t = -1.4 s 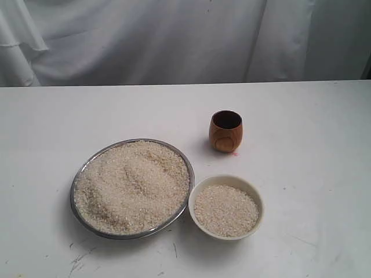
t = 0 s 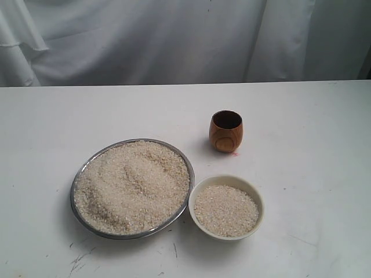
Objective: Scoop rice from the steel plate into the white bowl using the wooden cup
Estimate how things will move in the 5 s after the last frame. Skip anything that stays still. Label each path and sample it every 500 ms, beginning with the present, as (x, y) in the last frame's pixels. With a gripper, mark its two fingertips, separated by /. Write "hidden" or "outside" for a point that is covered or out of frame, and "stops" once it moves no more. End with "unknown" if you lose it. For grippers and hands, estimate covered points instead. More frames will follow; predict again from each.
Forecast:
robot's right gripper: outside outside (324, 3)/(324, 3) (289, 64)/(289, 64) (297, 66)/(297, 66) (285, 62)/(314, 66) (282, 60)/(315, 65) (244, 95)/(271, 75) (233, 121)/(253, 98) (221, 124)/(238, 100) (212, 130)/(229, 107)

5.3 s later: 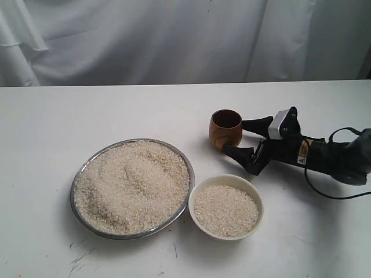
wooden cup: (225, 130) (225, 130) (225, 130) (225, 129) (227, 125) (242, 106) (257, 88) (266, 76) (250, 90) (238, 107) (207, 113)
robot's right gripper: (207, 126)/(224, 103) (193, 126)/(208, 103) (191, 120)/(207, 97) (187, 121)/(202, 99) (187, 117)/(201, 102) (192, 98)/(207, 82) (204, 72)/(222, 55) (224, 68)/(253, 51) (211, 87)/(241, 67) (206, 97)/(230, 65) (220, 120)/(227, 78)

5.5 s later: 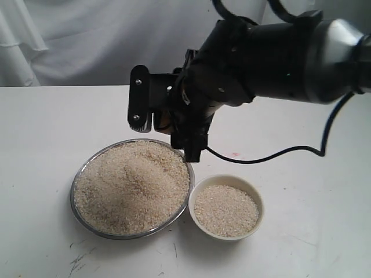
wooden cup: (172, 116) (160, 115) (147, 130) (149, 128) (151, 126) (152, 124) (148, 128) (147, 142) (146, 154) (142, 161) (140, 167)
robot's right gripper: (166, 114)/(167, 73) (156, 117)/(162, 78) (144, 129)/(149, 89) (149, 121)/(150, 80) (139, 97)/(134, 54) (153, 110)/(137, 75) (151, 105)/(127, 77) (149, 120)/(122, 97) (147, 135)/(120, 115) (143, 149)/(117, 127) (132, 160)/(108, 134)

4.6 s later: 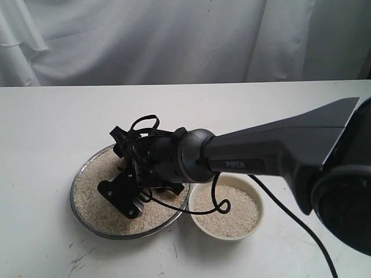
wooden cup: (141, 163) (139, 168) (137, 172) (134, 176) (131, 173) (129, 167) (128, 157) (128, 146) (127, 134) (152, 119) (192, 114)
steel plate of rice: (132, 188) (130, 190) (128, 192) stops
robot's right gripper: (141, 152)/(115, 130) (131, 161)/(109, 135) (123, 171)/(103, 142) (124, 171)/(106, 141) (123, 174)/(110, 141) (122, 173)/(115, 139) (110, 144)/(112, 108) (108, 137)/(113, 101) (101, 137)/(113, 102) (116, 124)/(126, 88) (168, 119)/(182, 84)

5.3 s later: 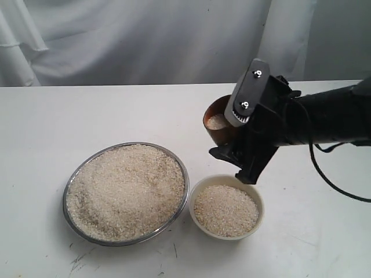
wooden cup: (225, 122) (256, 151) (253, 151) (251, 152) (254, 154) (255, 156) (254, 165) (252, 167) (250, 160) (245, 165) (240, 159)
robot's right gripper: (198, 131)/(214, 94) (232, 154)/(246, 114) (237, 149)/(249, 108) (228, 153)/(236, 110) (234, 154)/(240, 110) (235, 155)/(240, 111) (240, 160)/(240, 117) (232, 160)/(223, 120) (240, 157)/(222, 120) (241, 156)/(218, 125) (243, 144)/(218, 114)

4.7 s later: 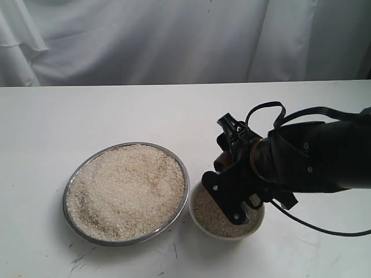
wooden cup: (239, 162) (241, 158) (244, 157) (248, 158) (249, 157) (247, 157) (239, 163) (215, 155) (181, 138) (146, 120) (131, 126)
robot's right gripper: (237, 151)/(213, 120) (244, 140)/(218, 111) (243, 138)/(215, 110) (246, 136)/(214, 110) (246, 135)/(213, 111) (248, 145)/(217, 118) (232, 168)/(220, 127) (175, 130)/(186, 87) (149, 92)/(156, 52) (143, 113)/(126, 80) (135, 104)/(106, 79)

